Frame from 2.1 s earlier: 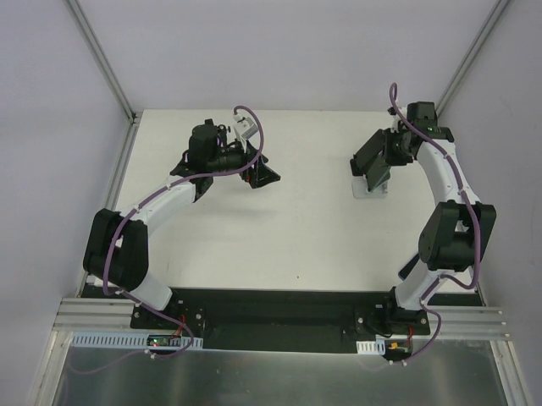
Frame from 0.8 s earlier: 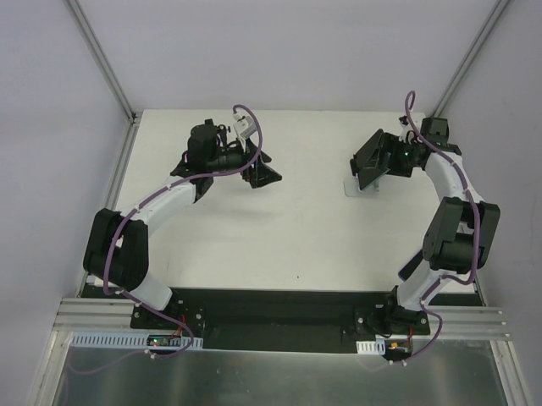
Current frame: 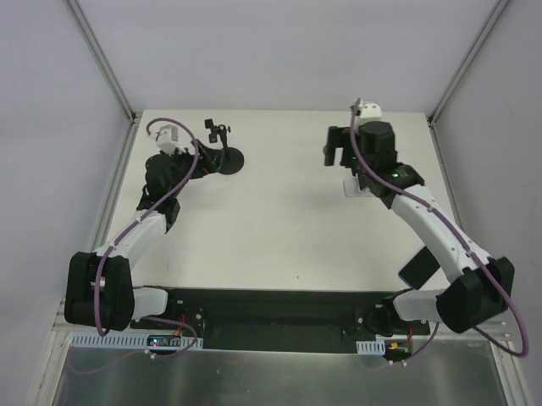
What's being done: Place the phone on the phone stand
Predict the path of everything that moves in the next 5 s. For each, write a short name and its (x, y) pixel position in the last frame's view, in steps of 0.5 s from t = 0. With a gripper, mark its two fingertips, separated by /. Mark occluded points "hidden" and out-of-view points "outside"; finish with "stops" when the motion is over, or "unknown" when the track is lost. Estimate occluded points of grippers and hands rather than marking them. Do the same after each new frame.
black round-base phone stand: (225, 150) (225, 150) (227, 150) (227, 149) (227, 147) (243, 169) (261, 192) stops
robot's left gripper: (202, 154)/(223, 150) (201, 145)/(212, 144) (227, 132)/(236, 135) (227, 135)/(235, 137) (229, 133)/(230, 133) (242, 150)/(243, 150) (268, 181)/(270, 181) (251, 171)/(283, 176) (252, 128)/(280, 142) (231, 147)/(255, 159) (232, 149)/(255, 162)
robot's right gripper: (325, 149)/(355, 146) (258, 149)/(282, 143) (272, 151)/(296, 146) (273, 151)/(297, 146) (273, 151)/(296, 147) (287, 154)/(313, 151) (338, 219)/(367, 223) (379, 232)/(407, 247) (413, 232)/(432, 258) (426, 249)/(441, 276) (412, 243)/(431, 266)

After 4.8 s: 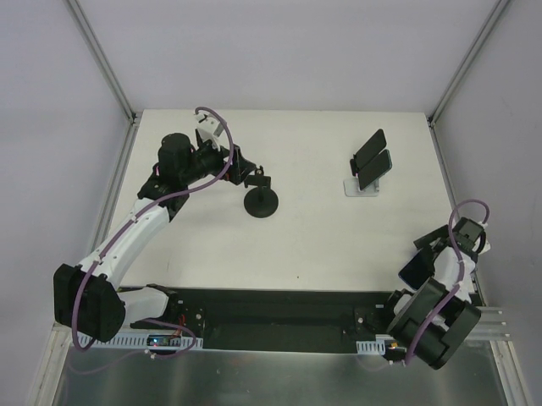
black phone with blue edge: (419, 267) (410, 260) (401, 254) (397, 252) (395, 250) (394, 250) (393, 250) (383, 248) (368, 239) (357, 237) (350, 231)
robot's left gripper: (232, 151)/(255, 163) (233, 149)/(256, 163) (233, 150)/(256, 163) (231, 149)/(254, 163) (229, 149)/(252, 163) (228, 150)/(251, 163) (228, 150)/(251, 164) (246, 154)/(262, 164) (287, 163)/(299, 175) (309, 200)/(322, 212) (319, 231)/(334, 242)
robot's right gripper: (420, 249)/(437, 274) (404, 240)/(425, 260) (390, 236)/(412, 252) (387, 238)/(410, 251) (388, 236)/(406, 250) (383, 236)/(406, 252) (385, 238)/(404, 251) (377, 235)/(394, 248) (361, 227)/(380, 235) (351, 228)/(368, 236) (346, 222)/(361, 231)

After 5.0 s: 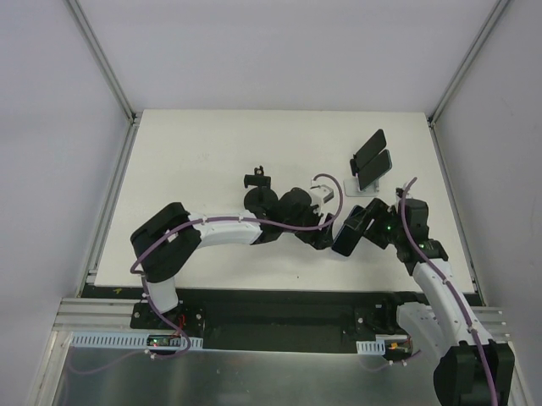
black phone with blue edge: (350, 231) (331, 235) (330, 235) (329, 235) (329, 235) (331, 236) (334, 238) (331, 222) (329, 223) (329, 226) (321, 237)
robot's left gripper: (319, 232)/(334, 242) (332, 232)/(346, 241) (292, 227)/(310, 242) (265, 232)/(285, 246) (247, 239)/(270, 254) (249, 236)/(272, 251) (261, 231)/(284, 244) (295, 226)/(315, 231) (321, 208)/(337, 211) (333, 211)/(334, 211) (328, 222)/(329, 223)
robot's right gripper: (346, 221)/(361, 231) (352, 225)/(352, 225) (332, 226)/(357, 234) (320, 232)/(347, 240) (318, 235)/(344, 244) (322, 236)/(341, 243) (323, 239)/(343, 243) (322, 228)/(341, 227) (320, 229)/(336, 225) (321, 233)/(337, 228) (313, 256)/(330, 242)

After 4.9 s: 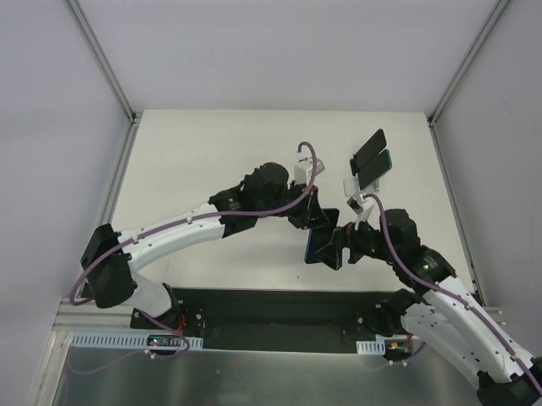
black phone with blue edge: (322, 236) (314, 243) (307, 245) (304, 249) (301, 250) (301, 250) (294, 250) (250, 193) (217, 152) (218, 161) (218, 166)
robot's left gripper: (329, 222)/(330, 222) (319, 232)/(319, 233) (313, 224)/(316, 234) (313, 233)/(313, 233) (309, 233)/(309, 234) (310, 235)/(310, 237) (305, 234)/(305, 235) (248, 172)/(249, 173) (209, 127)/(211, 128) (219, 142)/(220, 142) (212, 147)/(213, 147)
robot's right gripper: (314, 254)/(332, 241) (308, 254)/(310, 246) (301, 249)/(301, 248) (298, 252)/(298, 251) (291, 255)/(291, 255) (290, 258)/(290, 257) (286, 257)/(286, 250) (280, 203)/(305, 197) (262, 191)/(275, 189) (262, 187)/(273, 185) (267, 181)/(269, 180)

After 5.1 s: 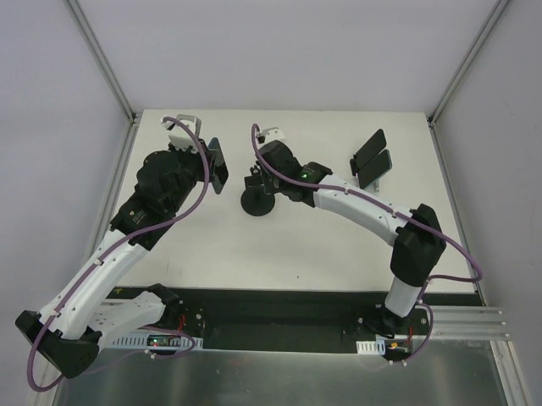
black round-base phone stand: (258, 192) (260, 196) (260, 204) (258, 212) (259, 210) (262, 200) (259, 213) (259, 215) (256, 220) (256, 215) (265, 198)
black phone with blue edge: (218, 166) (254, 189) (277, 198) (284, 197) (277, 198) (263, 197) (277, 200) (281, 203) (280, 205) (273, 201) (264, 190)
robot's left gripper: (215, 148)/(216, 148) (264, 181)/(265, 182) (288, 185)/(288, 186) (292, 186)/(292, 187) (288, 186)/(287, 187) (268, 184)/(268, 186) (286, 186)/(286, 187) (288, 188)/(288, 189) (288, 192)/(287, 193) (276, 187)/(276, 188) (264, 175)/(265, 176)
robot's right gripper: (269, 181)/(270, 180) (276, 179)/(276, 179) (276, 187)/(277, 187) (274, 193)/(275, 192) (274, 192)/(275, 192) (273, 186)/(273, 186) (274, 194)/(274, 194) (274, 195)/(274, 195) (271, 200)/(271, 199) (271, 195)/(271, 195) (279, 187)/(280, 186)

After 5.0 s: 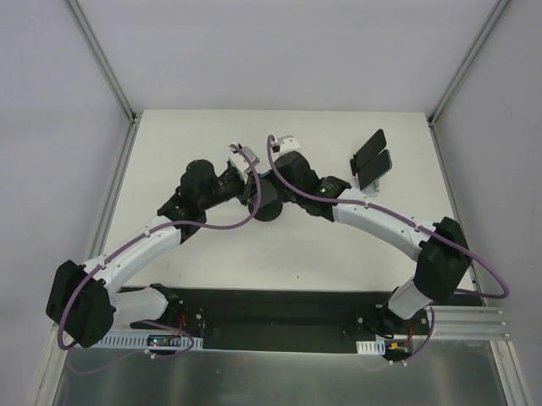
black round-base phone stand: (265, 198) (264, 197) (267, 210) (271, 234) (274, 234) (278, 232) (319, 206) (365, 207) stops
black phone with blue edge: (264, 190) (266, 185) (271, 198) (270, 224) (271, 225) (276, 221) (327, 191) (367, 185) (375, 182) (373, 181) (371, 180)
robot's left gripper: (264, 175)/(265, 176) (266, 169)/(267, 170) (276, 185)/(276, 186) (277, 215)/(277, 217) (277, 207)/(276, 217) (254, 193)/(256, 214) (251, 187)/(255, 206) stops
robot's right gripper: (279, 187)/(280, 186) (268, 206)/(290, 200) (302, 228)/(322, 212) (290, 248)/(303, 228) (279, 232)/(294, 213) (270, 218)/(273, 214) (328, 185)/(330, 185) (386, 182)/(389, 182) (384, 179)/(386, 179) (379, 178)/(381, 179) (378, 178)/(380, 178)

